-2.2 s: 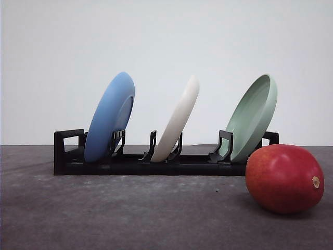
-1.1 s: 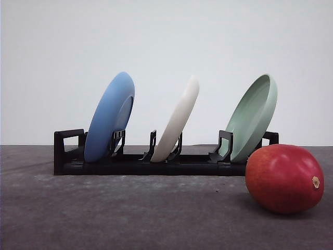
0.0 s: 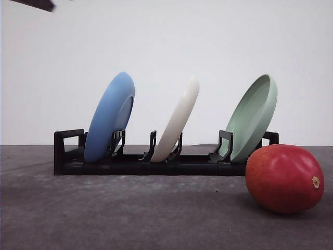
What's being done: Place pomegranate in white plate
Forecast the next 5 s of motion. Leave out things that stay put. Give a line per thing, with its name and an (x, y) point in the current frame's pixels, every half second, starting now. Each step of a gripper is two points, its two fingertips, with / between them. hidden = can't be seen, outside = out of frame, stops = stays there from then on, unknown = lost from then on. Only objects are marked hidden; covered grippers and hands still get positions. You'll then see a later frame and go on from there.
white plate: (176, 119) (176, 119) (176, 119) (175, 118) (172, 107) (158, 79) (129, 56) (113, 84) (129, 135) (142, 185) (140, 196)
robot's left gripper: (63, 6)/outside (139, 49)/(154, 44) (177, 90)/(194, 90) (192, 115)/(199, 116) (191, 101)/(192, 101) (186, 43)/(187, 43) (153, 23)/(154, 22) (136, 70)/(137, 70) (141, 157)/(141, 158) (143, 197)/(141, 226) (137, 152)/(148, 167)

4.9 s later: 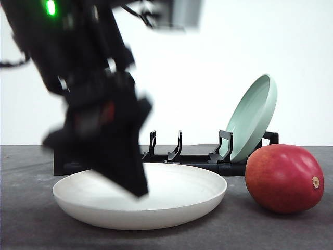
red pomegranate: (285, 179) (285, 179) (285, 179) (285, 179) (285, 179) (287, 180) (216, 119) (159, 147) (146, 163) (147, 166) (148, 170)
robot's left gripper: (139, 169)/(145, 196) (92, 93)/(110, 84) (10, 64)/(33, 58) outside/(15, 50) stops
robot's right gripper: outside outside outside (293, 85)/(319, 101) (243, 145)/(284, 157) (255, 189)/(291, 196) (179, 119)/(208, 130) (112, 153)/(146, 159) (110, 172)/(148, 176) (114, 152)/(154, 160) (173, 80)/(204, 97)

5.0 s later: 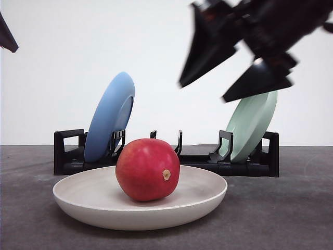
robot's left gripper: outside/(14, 50) outside/(14, 50) outside/(1, 55) outside outside outside outside stops
robot's right gripper: (173, 80)/(204, 97) (258, 92)/(289, 106) (309, 109)/(311, 110) (310, 110)/(312, 110) (310, 110)/(312, 110) (310, 110)/(312, 110) (309, 108)/(311, 109) (309, 107)/(311, 108) (320, 97)/(322, 98) outside outside

